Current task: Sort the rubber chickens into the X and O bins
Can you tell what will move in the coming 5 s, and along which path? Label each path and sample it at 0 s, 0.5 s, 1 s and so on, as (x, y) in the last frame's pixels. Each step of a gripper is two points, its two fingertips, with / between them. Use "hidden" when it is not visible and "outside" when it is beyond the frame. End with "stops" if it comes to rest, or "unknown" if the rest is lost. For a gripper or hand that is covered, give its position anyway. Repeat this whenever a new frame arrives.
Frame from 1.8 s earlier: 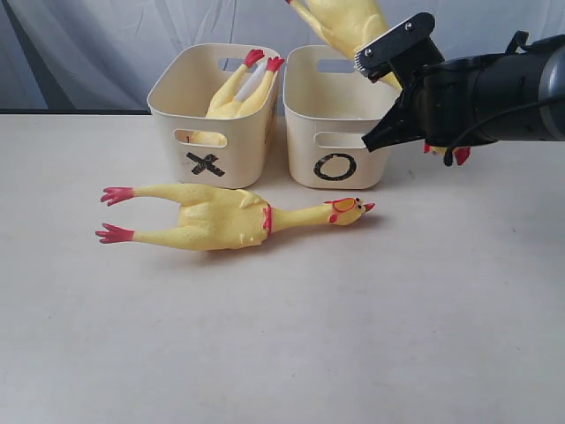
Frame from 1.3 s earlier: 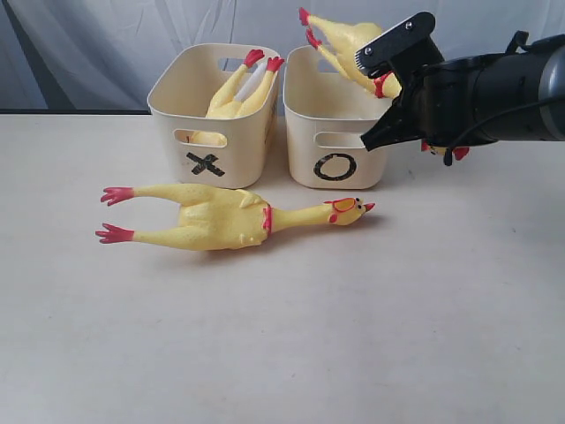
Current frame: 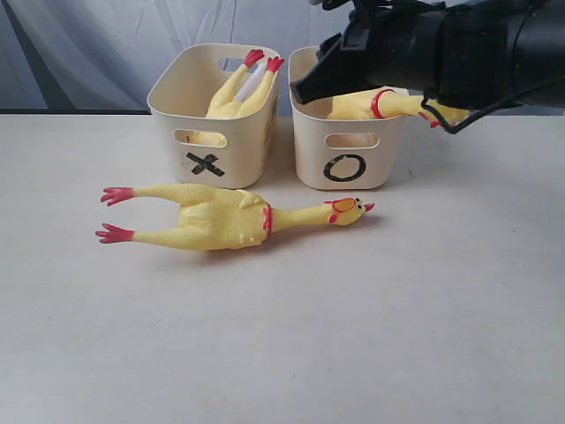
robot's right gripper: (315, 63)/(342, 47) (293, 68)/(293, 68) (259, 82)/(259, 82) (261, 103)/(261, 103) (250, 100)/(250, 100) (236, 174)/(236, 174) (303, 214)/(303, 214) (313, 230)/(313, 215) (296, 240)/(295, 202) (297, 240)/(295, 203) (296, 228)/(295, 211)

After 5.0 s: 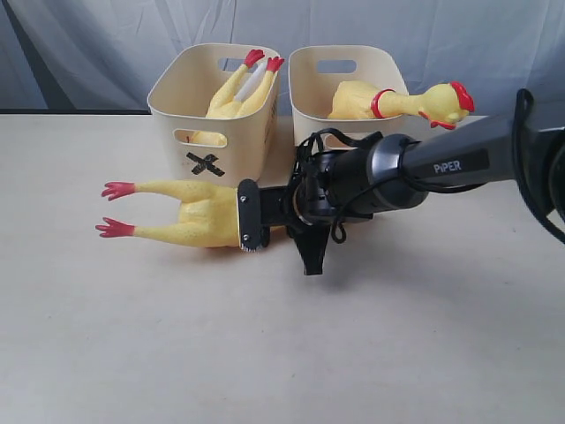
yellow rubber chicken: (232, 215) (235, 211) (240, 222) (249, 221) (279, 184) (329, 106) (339, 65) (323, 62) (328, 62) (328, 71) (328, 71)
robot's right gripper: (296, 228)/(295, 211) (300, 226)/(299, 214) (300, 230)/(301, 218) (306, 257)/(308, 245) (304, 226)/(312, 216) (359, 155)/(370, 149) (345, 95)/(356, 93) (324, 99)/(334, 98) (328, 99)/(338, 98) (329, 110)/(338, 109) (329, 110)/(338, 109)

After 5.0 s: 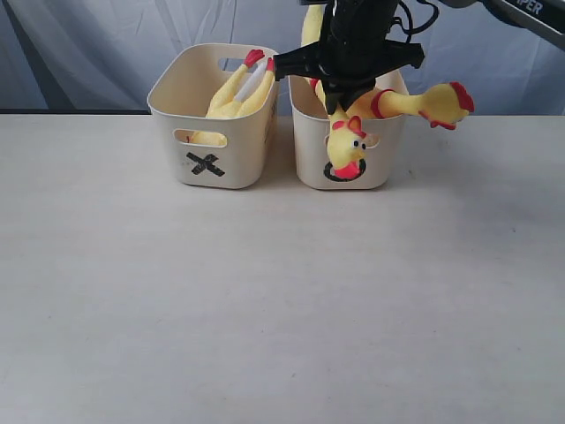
yellow rubber chicken: (328, 71) (327, 96) stops
robot's right gripper: (329, 110)/(338, 109) (322, 108)/(343, 106) (322, 108)/(344, 106) (308, 110)/(358, 105) (324, 42)/(380, 36) outside outside outside outside outside outside

